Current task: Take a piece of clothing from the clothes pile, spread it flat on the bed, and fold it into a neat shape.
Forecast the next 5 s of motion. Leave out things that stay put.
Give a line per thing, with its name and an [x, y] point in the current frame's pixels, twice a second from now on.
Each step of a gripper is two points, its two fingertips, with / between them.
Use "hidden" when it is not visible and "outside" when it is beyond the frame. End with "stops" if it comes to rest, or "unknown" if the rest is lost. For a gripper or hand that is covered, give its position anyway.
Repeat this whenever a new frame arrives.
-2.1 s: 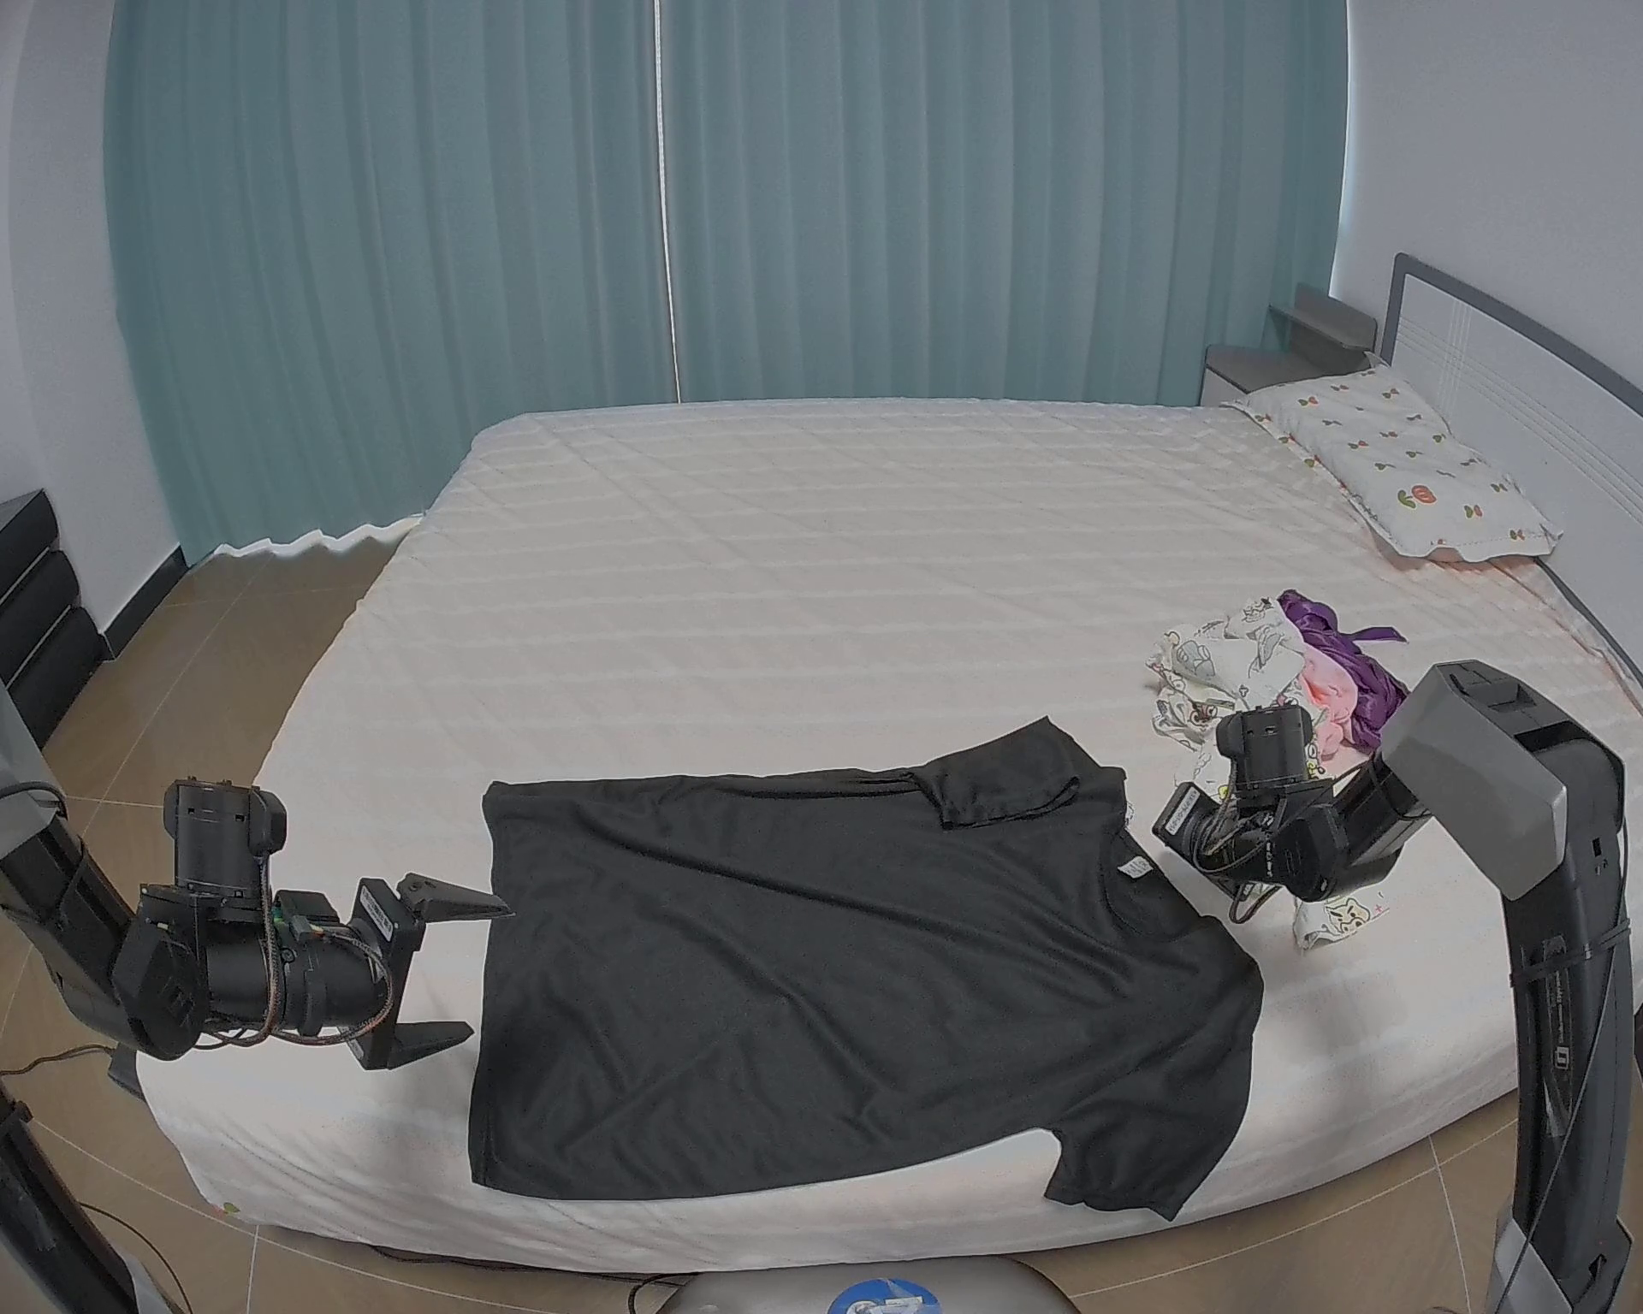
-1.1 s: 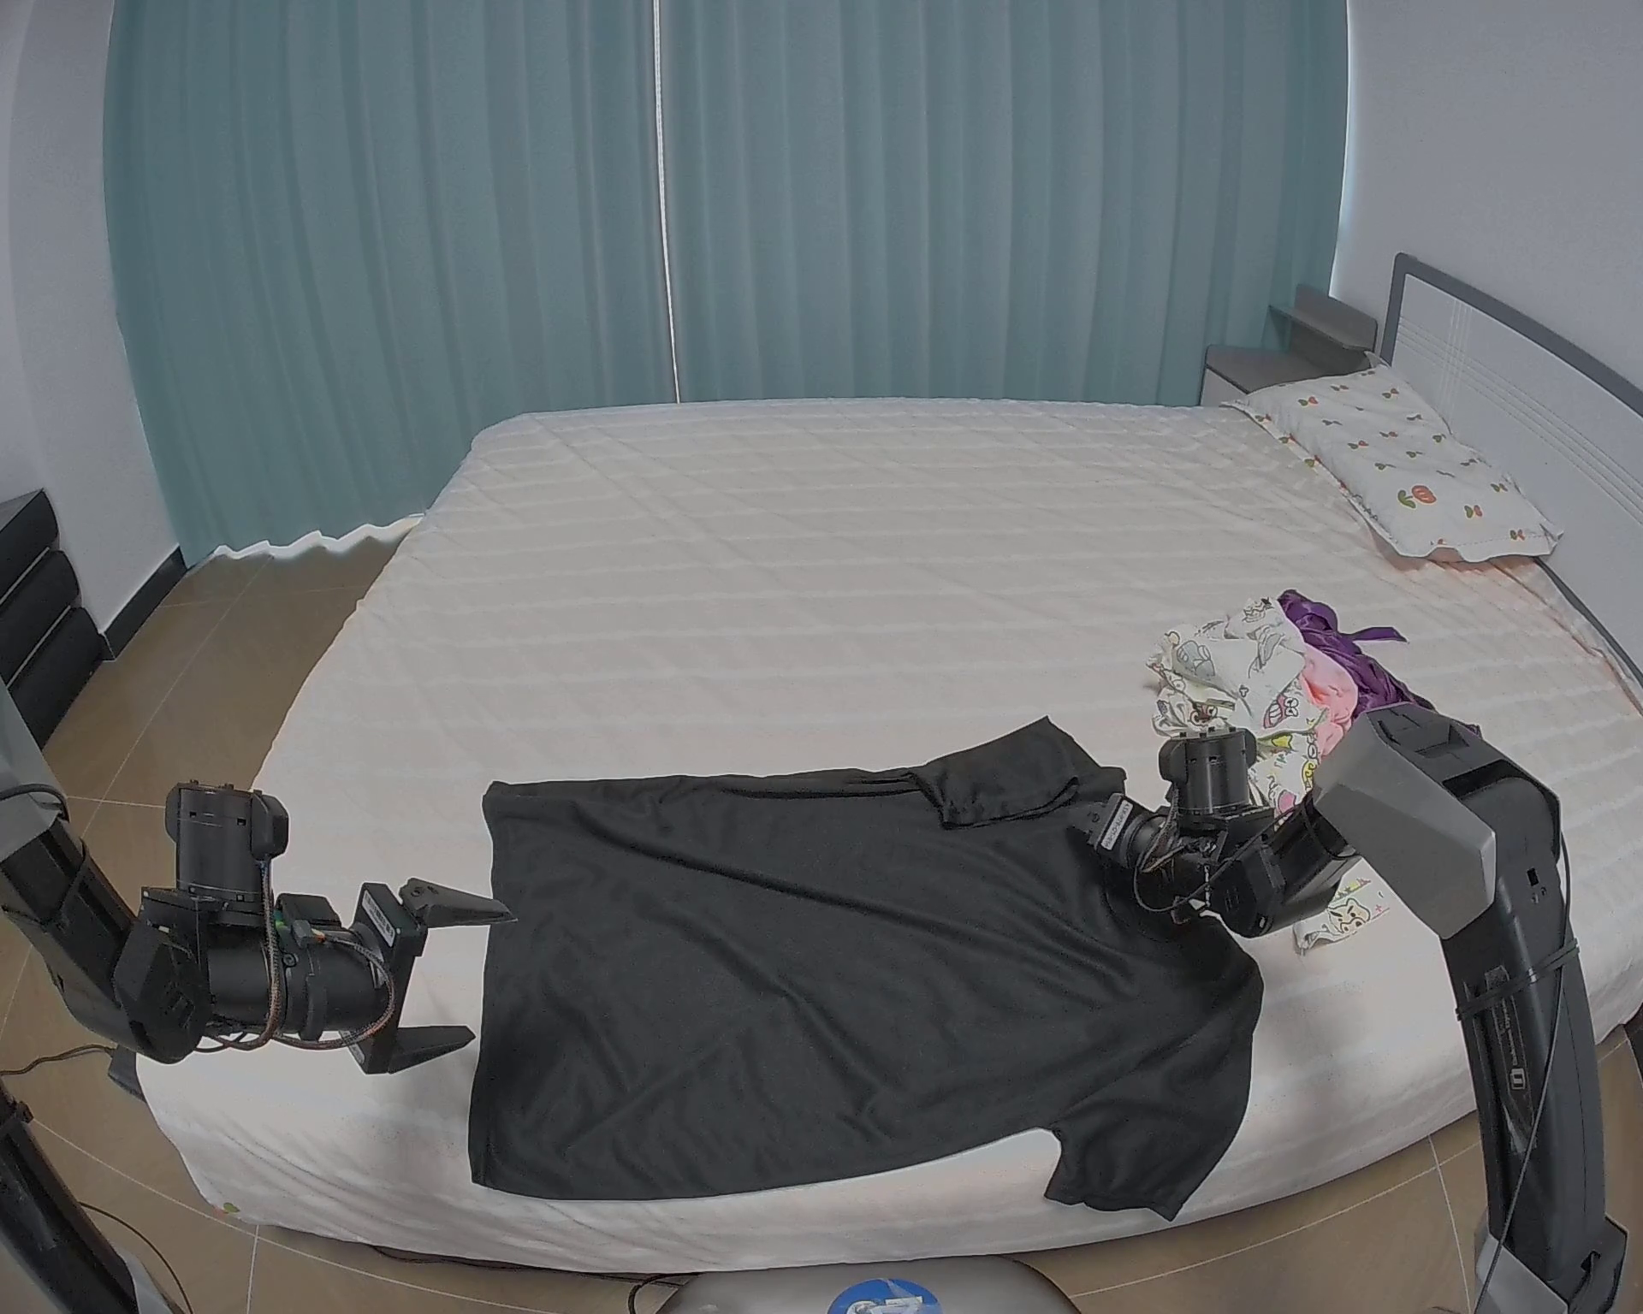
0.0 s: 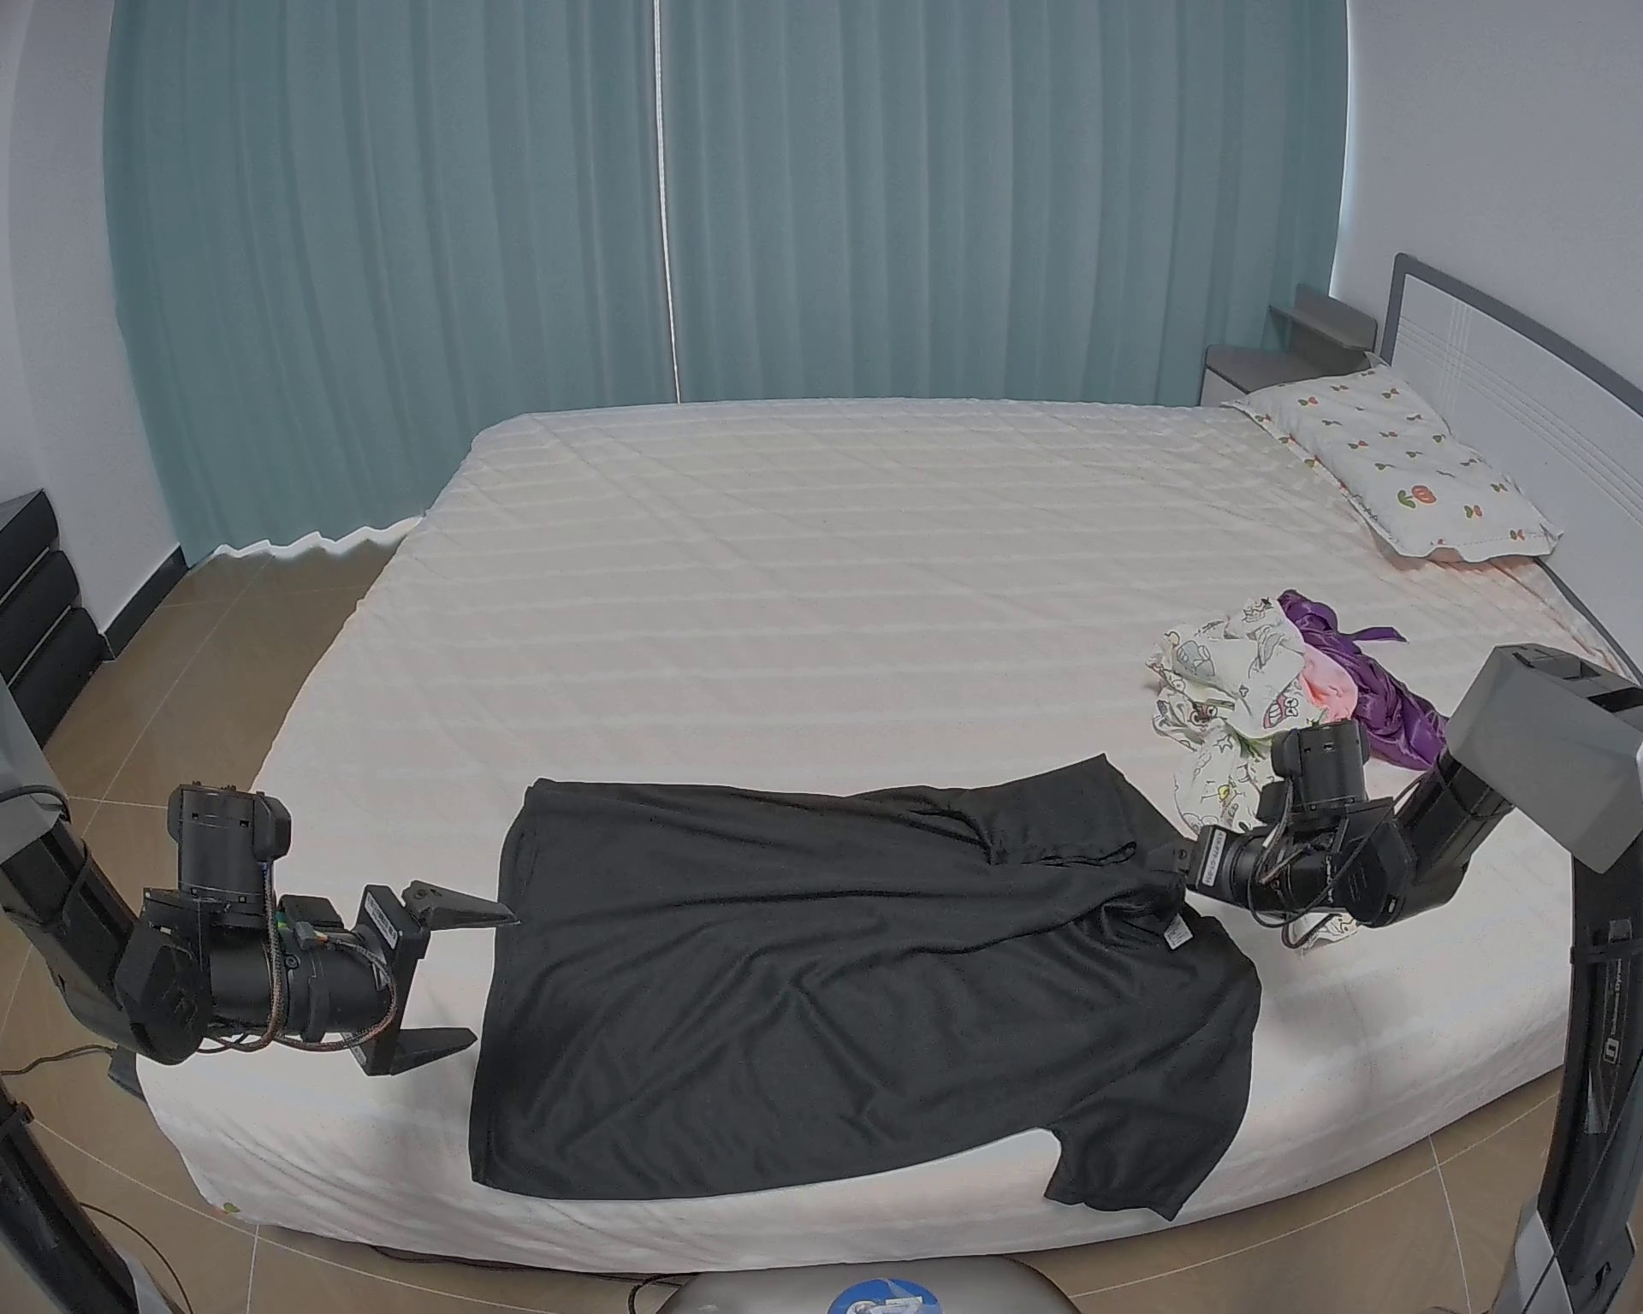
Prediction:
robot's left gripper: [474, 1032]/[511, 918] [474, 1032]/[511, 917] [475, 1033]/[513, 919] [475, 1033]/[513, 919] [475, 1028]/[513, 913] [458, 885]/[489, 765] [478, 805]/[518, 705] [504, 850]/[549, 756] [503, 854]/[544, 758] [488, 850]/[527, 752] [485, 856]/[523, 758]
robot's right gripper: [1149, 840]/[1231, 870] [1067, 751]/[1147, 801] [1090, 786]/[1167, 834] [1083, 808]/[1149, 849] [1127, 787]/[1131, 790] [1142, 745]/[1146, 749] [1096, 716]/[1164, 776] [1077, 730]/[1146, 788] [1124, 774]/[1128, 776] [1146, 614]/[1149, 617] [1114, 645]/[1144, 675]

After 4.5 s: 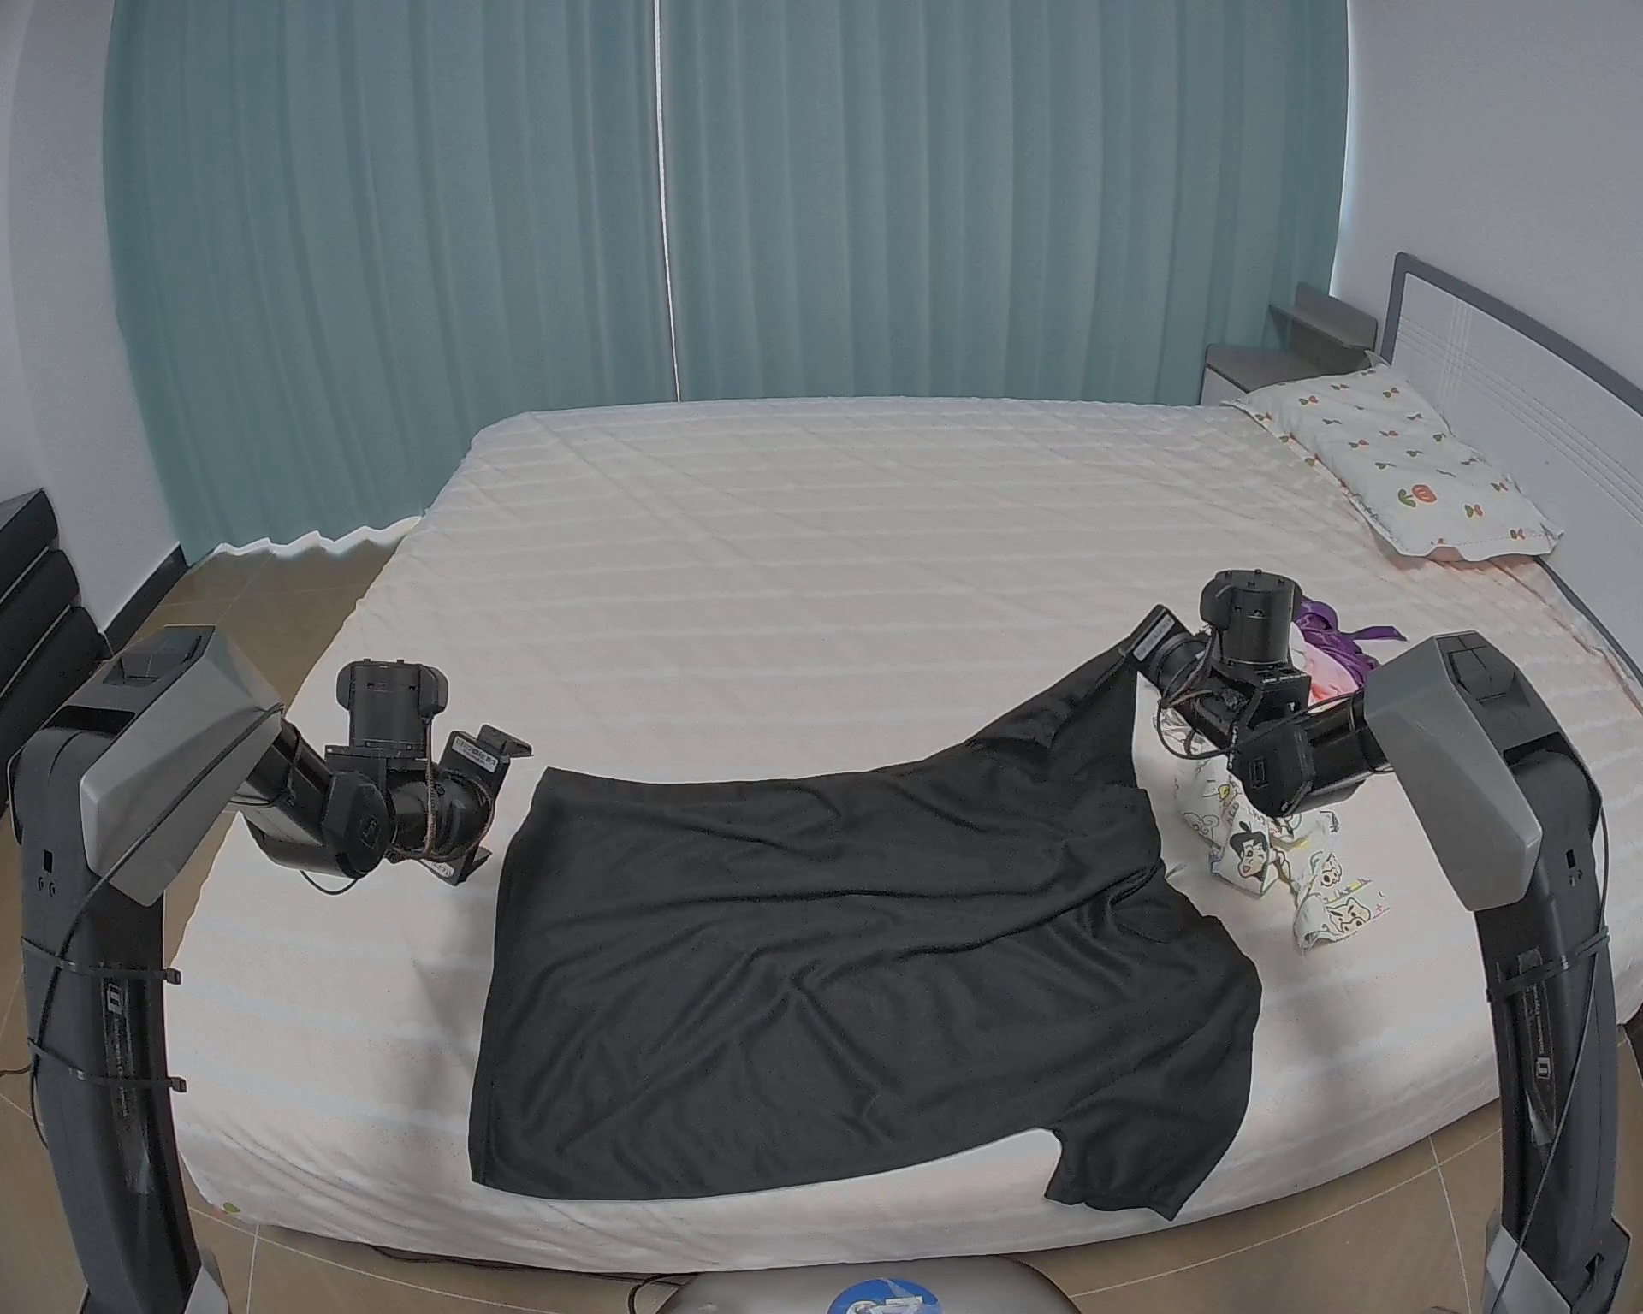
robot's left gripper: [488, 850]/[527, 752] [485, 856]/[523, 758] [484, 839]/[525, 743] [499, 761]/[556, 679] [531, 803]/[595, 733] [546, 810]/[603, 752] [525, 773]/[529, 769] [471, 732]/[474, 728] [456, 718]/[458, 714] stops
robot's right gripper: [1146, 614]/[1149, 617] [1114, 645]/[1144, 675] [1089, 709]/[1157, 762] [1112, 737]/[1183, 784] [1121, 734]/[1193, 781] [1128, 737]/[1199, 784] [1134, 749]/[1203, 797] [1125, 757]/[1194, 804] [1113, 759]/[1182, 806] [1086, 775]/[1129, 802] [1134, 701]/[1137, 703]

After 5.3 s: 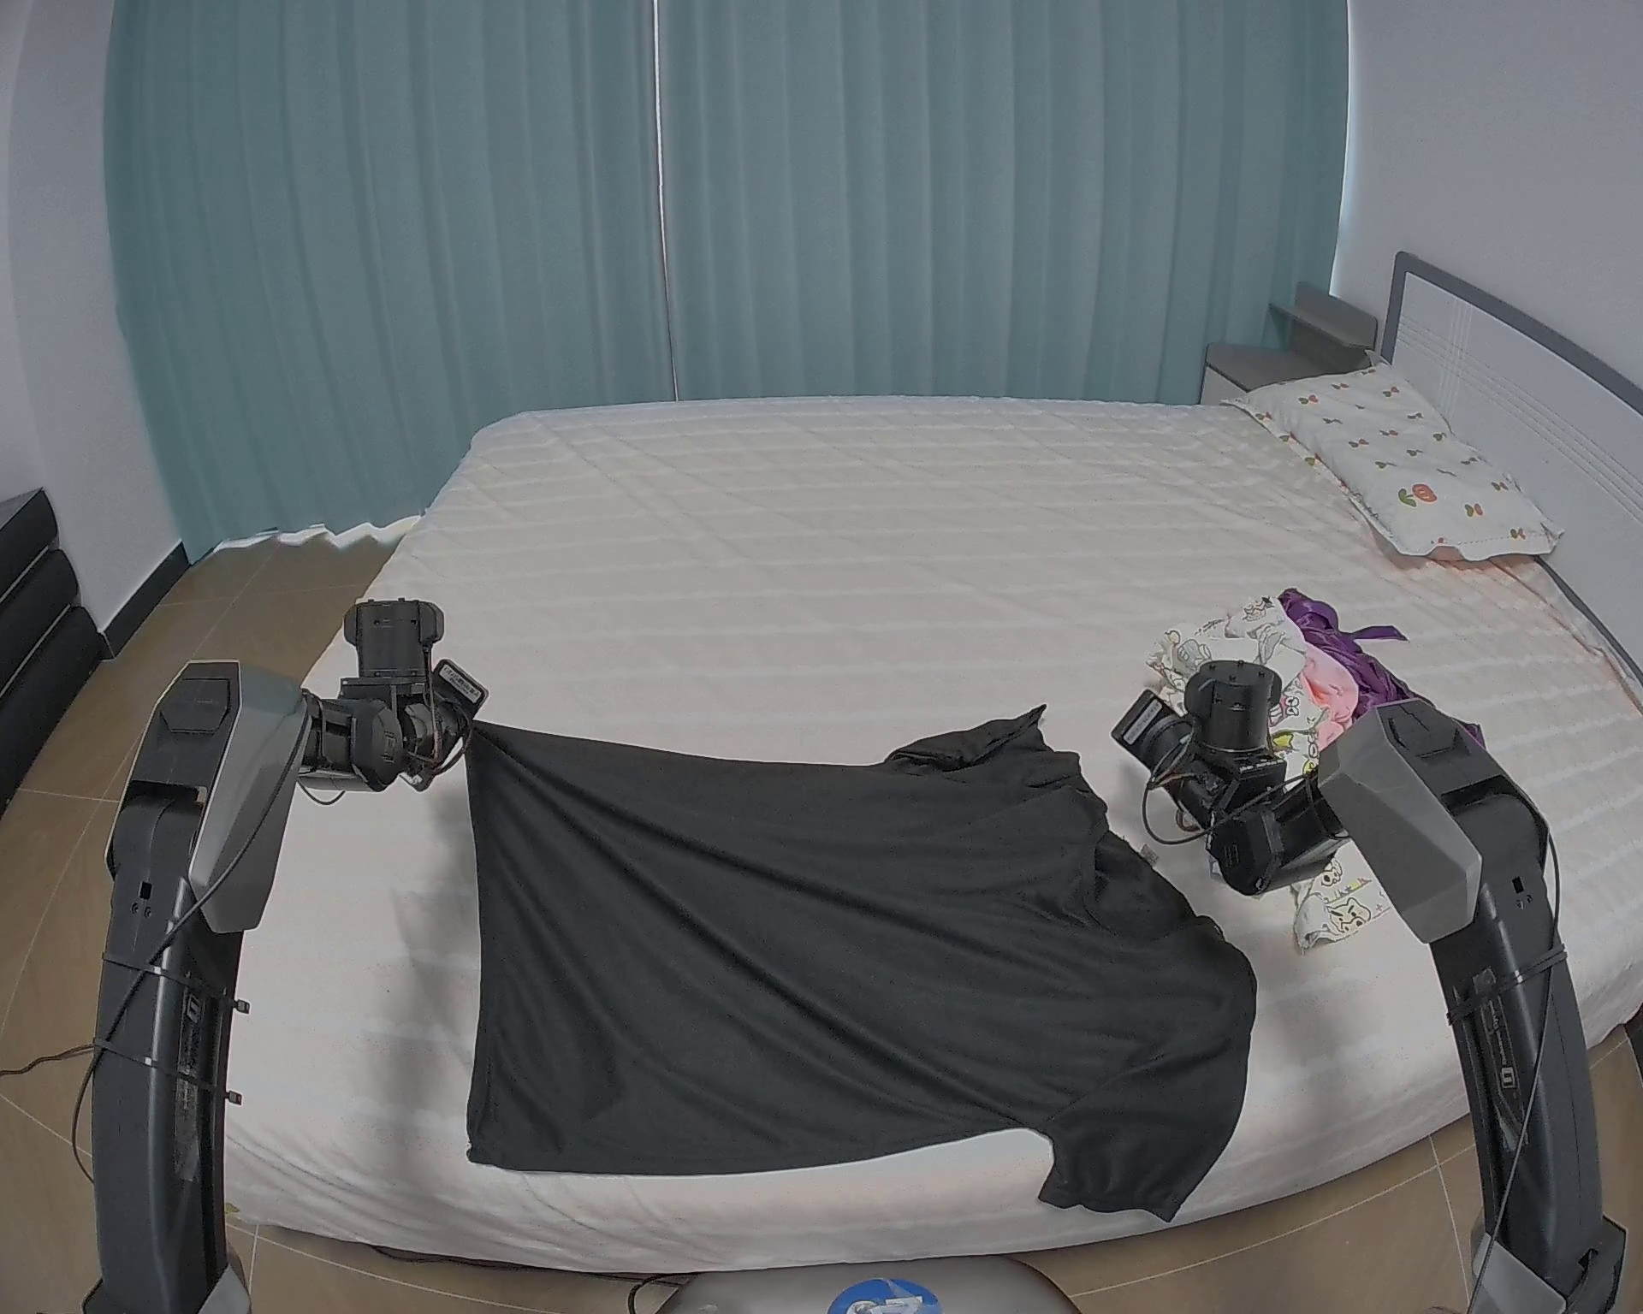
black T-shirt: [847, 955] [847, 955] [862, 932] [881, 904] stops
robot's left gripper: [457, 723]/[460, 719] [458, 727]/[460, 723] [459, 725]/[462, 720] [471, 702]/[474, 698] [489, 717]/[516, 682] [467, 751]/[526, 675] [458, 854]/[522, 773] [453, 1054]/[534, 987] [476, 1107]/[574, 1059] [498, 1114]/[601, 1073] [543, 1111]/[549, 1109]
robot's right gripper: [1128, 723]/[1140, 733] [1058, 773]/[1130, 814] [1087, 773]/[1092, 776] [1165, 649]/[1170, 653] [1149, 703]/[1160, 711] [1132, 710]/[1202, 755] [1156, 750]/[1230, 797] [1195, 894]/[1266, 946] [1225, 977]/[1289, 1037] [1225, 981]/[1289, 1040] [1219, 1032]/[1294, 1072]

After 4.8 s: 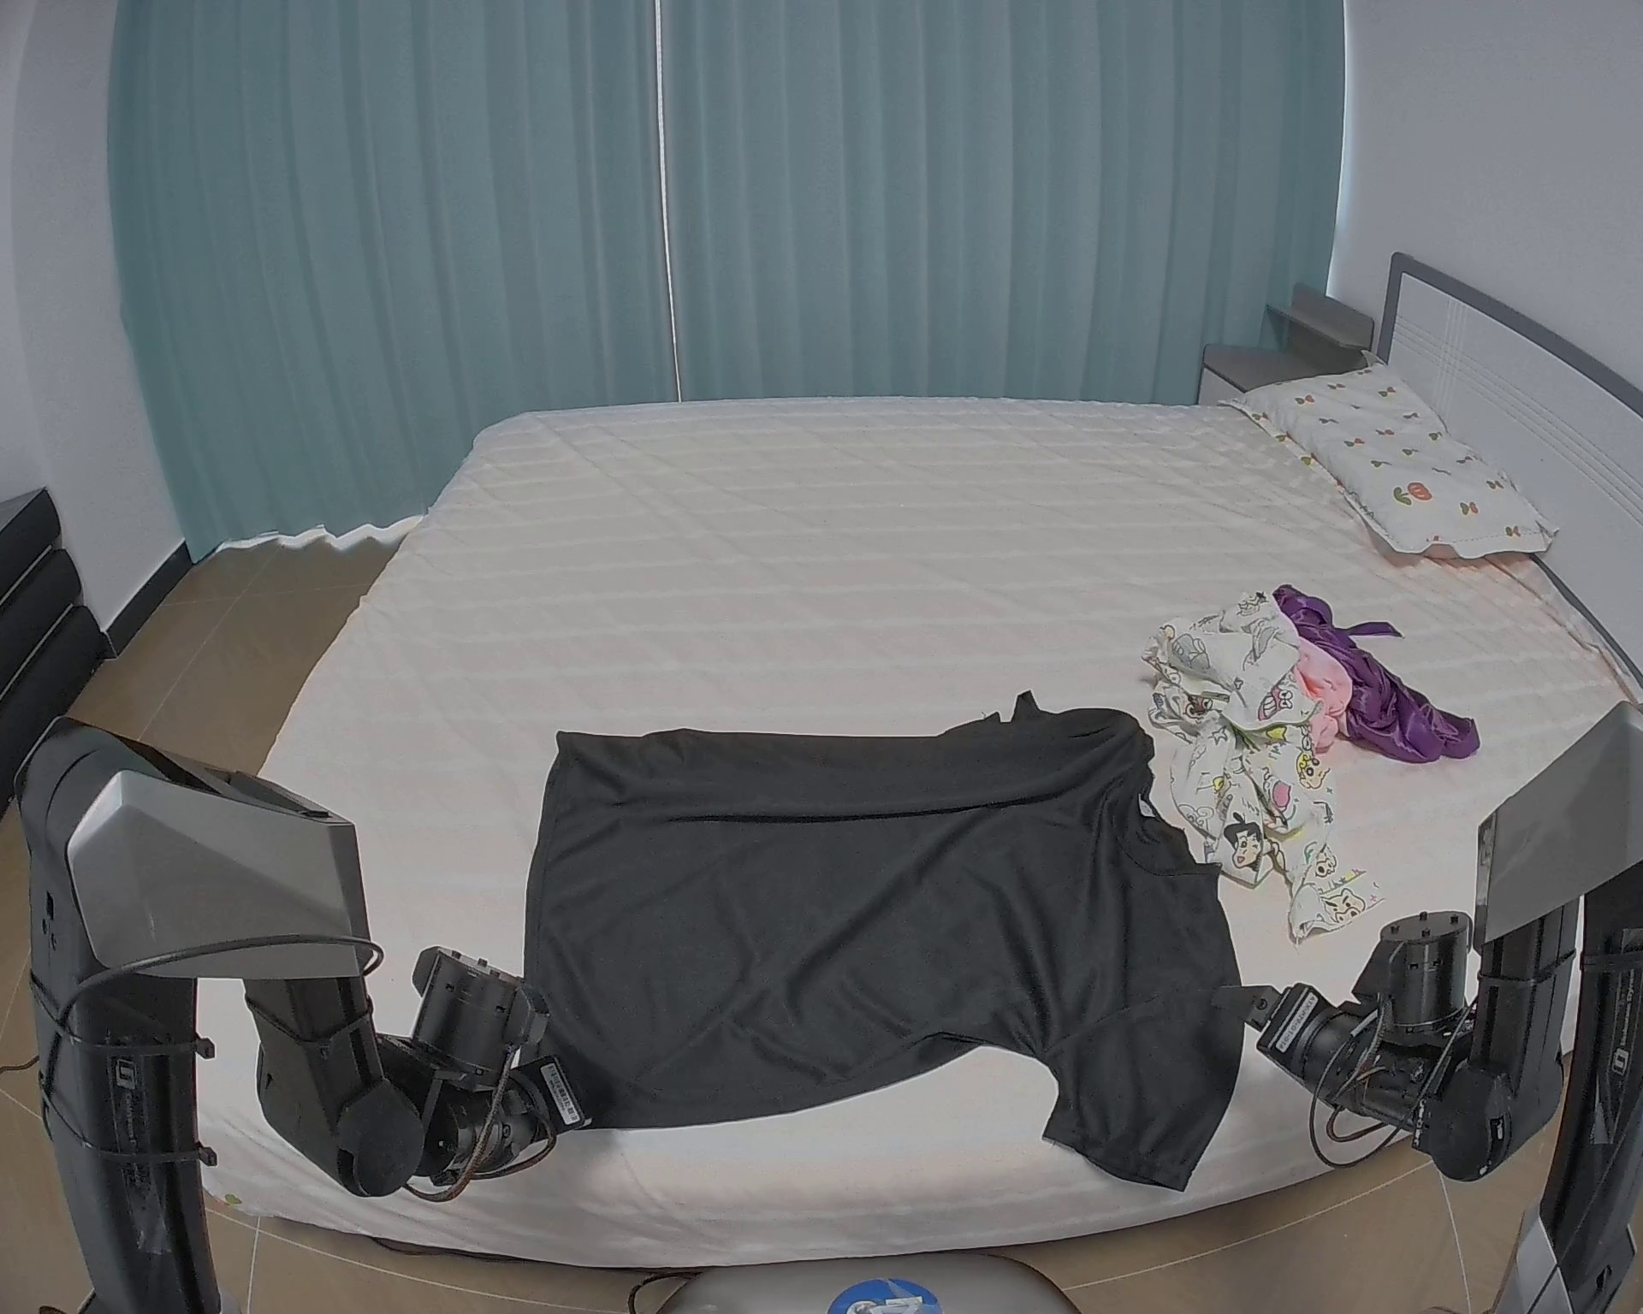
black T-shirt: [886, 911] [878, 914] [870, 919] [870, 919] [870, 919] [870, 919] [874, 928] [879, 940] [883, 952] [883, 991] [883, 998]
robot's left gripper: [537, 1108]/[565, 1098] [489, 1110]/[496, 1107] [487, 1112]/[493, 1109] [487, 1110]/[493, 1107] [488, 1110]/[493, 1107] [487, 1108]/[493, 1105] [487, 1108]/[492, 1106] [487, 1112]/[492, 1109] [478, 1147]/[484, 1146] [461, 1216]/[468, 1216] [455, 1210]/[462, 1210]
robot's right gripper: [1223, 999]/[1291, 1051] [1212, 1056]/[1293, 1084] [1171, 1079]/[1256, 1098] [1205, 1101]/[1209, 1102] [1238, 1109]/[1258, 1112] [1146, 1061]/[1229, 1081] [1185, 1068]/[1196, 1071] [1272, 1095]/[1276, 1096] [1305, 1113]/[1310, 1113] [1320, 1122]/[1324, 1122] [1324, 1110]/[1329, 1110]

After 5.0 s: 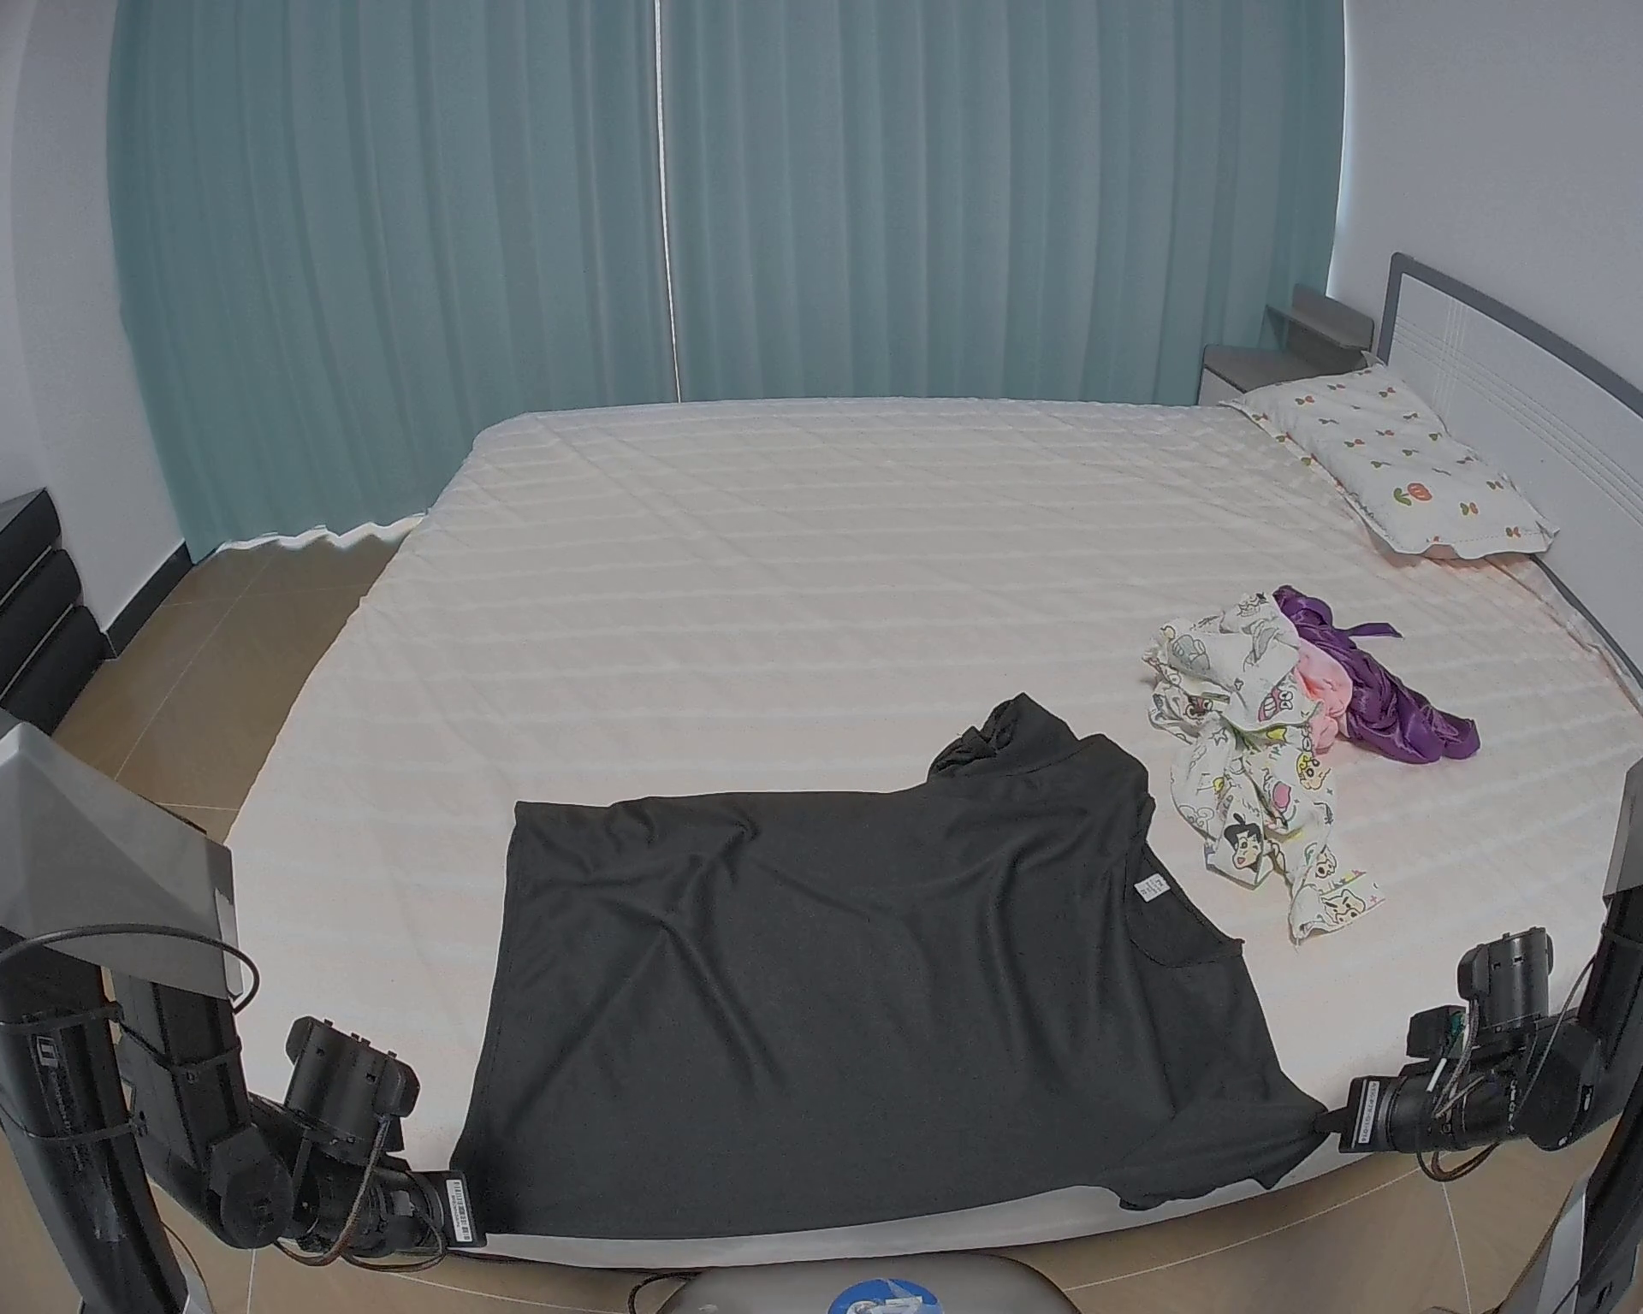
black T-shirt: [883, 998] [879, 975] [878, 969] [878, 977] [877, 978] [874, 954] [871, 940] stops
robot's left gripper: [455, 1210]/[462, 1210] [458, 1111]/[465, 1110] [451, 1162]/[458, 1161] [455, 1225]/[462, 1226] [463, 1127]/[471, 1126] [474, 1035]/[481, 1033] [496, 1004]/[502, 1002] [505, 993]/[511, 991] [473, 1005]/[563, 950] [476, 1018]/[535, 922] [469, 1029]/[529, 933]
robot's right gripper: [1324, 1110]/[1329, 1110] [1321, 1041]/[1325, 1041] [1330, 1049]/[1334, 1050] [1348, 1071]/[1352, 1071] [1338, 1008]/[1341, 1008] [1295, 943]/[1299, 944] [1274, 924]/[1277, 925] [1253, 915]/[1257, 916] [1230, 872]/[1292, 916] [1214, 928]/[1276, 996] [1199, 939]/[1259, 1010]

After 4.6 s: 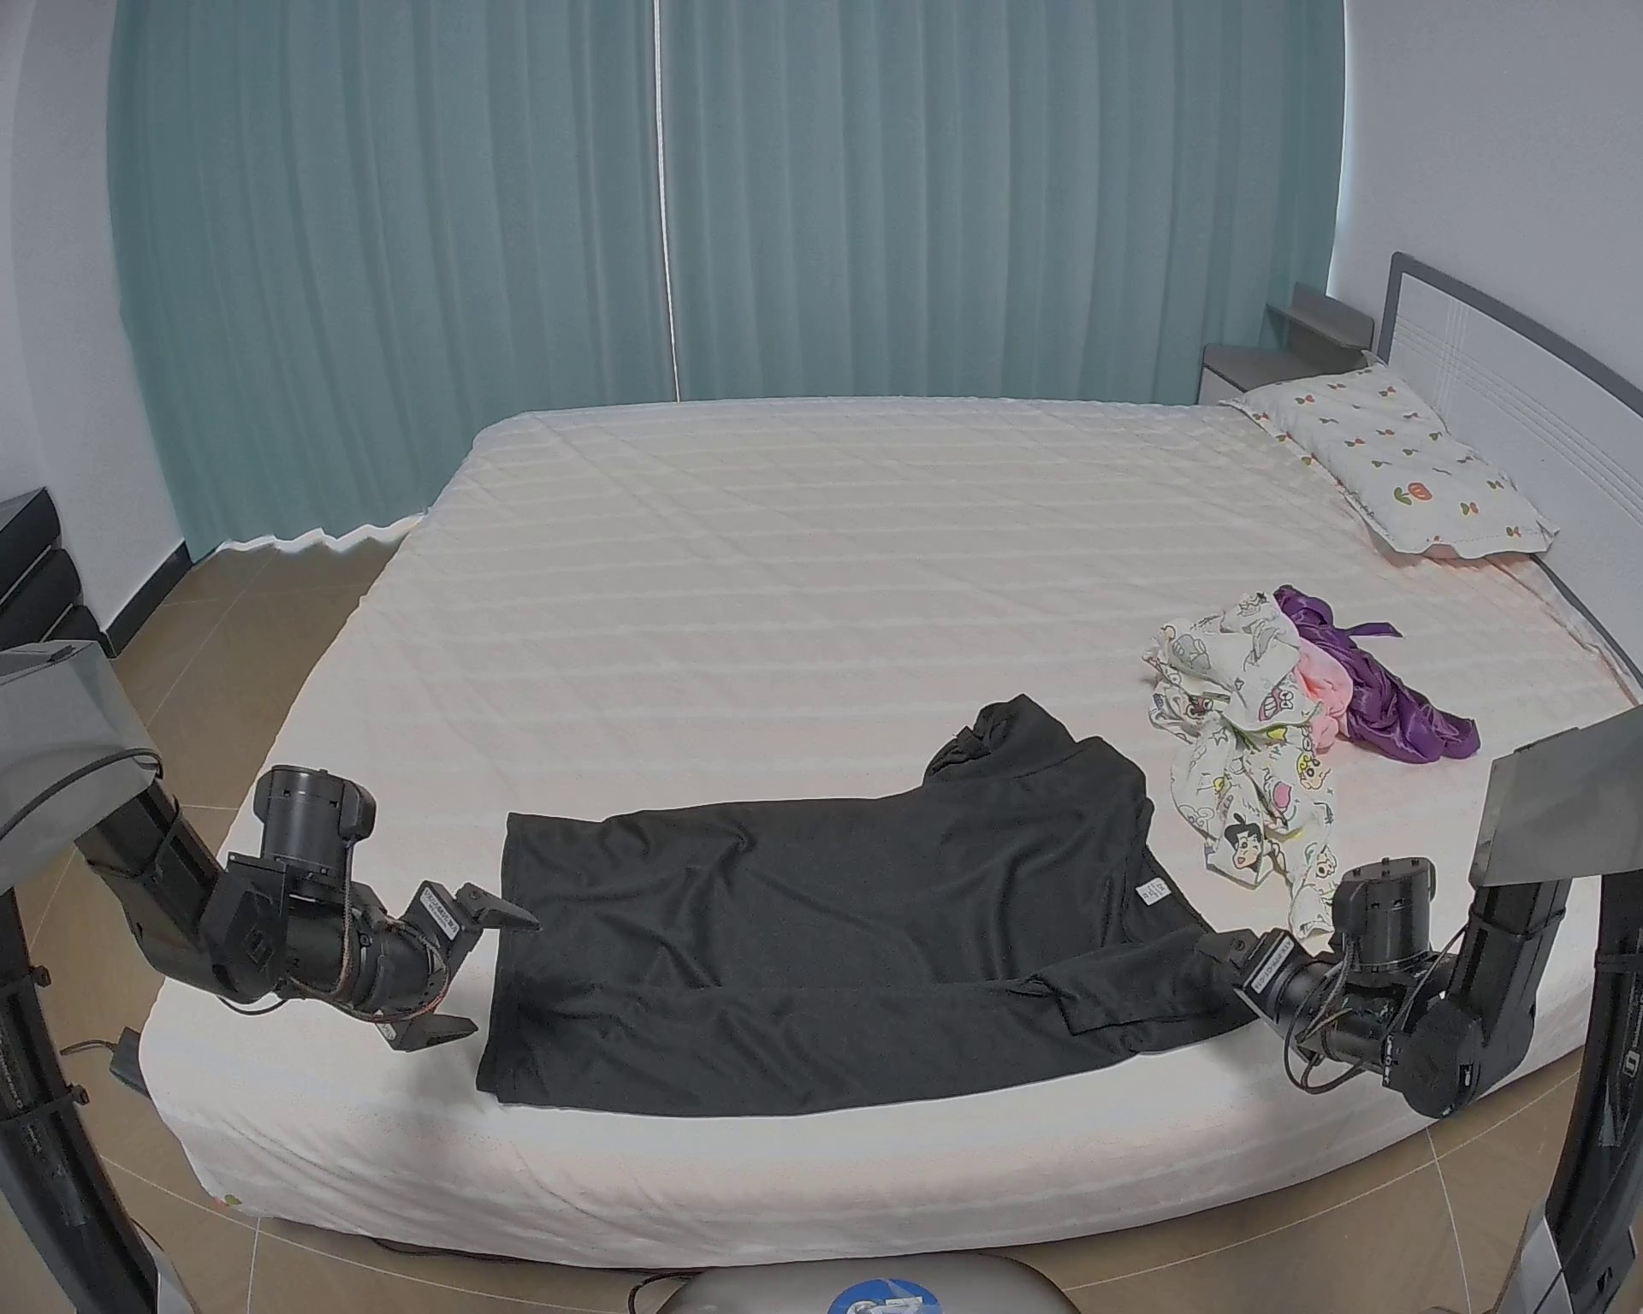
robot's left gripper: [472, 1025]/[531, 929] [469, 1029]/[529, 932] [469, 1029]/[529, 932] [469, 1029]/[529, 932] [469, 1029]/[529, 933] [469, 1028]/[529, 932] [458, 1016]/[533, 936] [505, 1009]/[594, 948] [517, 978]/[522, 975] [494, 977]/[505, 970] [501, 1001]/[583, 936]
robot's right gripper: [1207, 944]/[1271, 1011] [1195, 936]/[1255, 1007] [1201, 972]/[1215, 988] [1232, 985]/[1235, 989] [1248, 978]/[1252, 982] [1243, 988]/[1268, 1015] [1207, 948]/[1280, 1007] [1185, 905]/[1255, 958] [1198, 925]/[1265, 975] [1203, 936]/[1269, 986] [1200, 940]/[1265, 990]

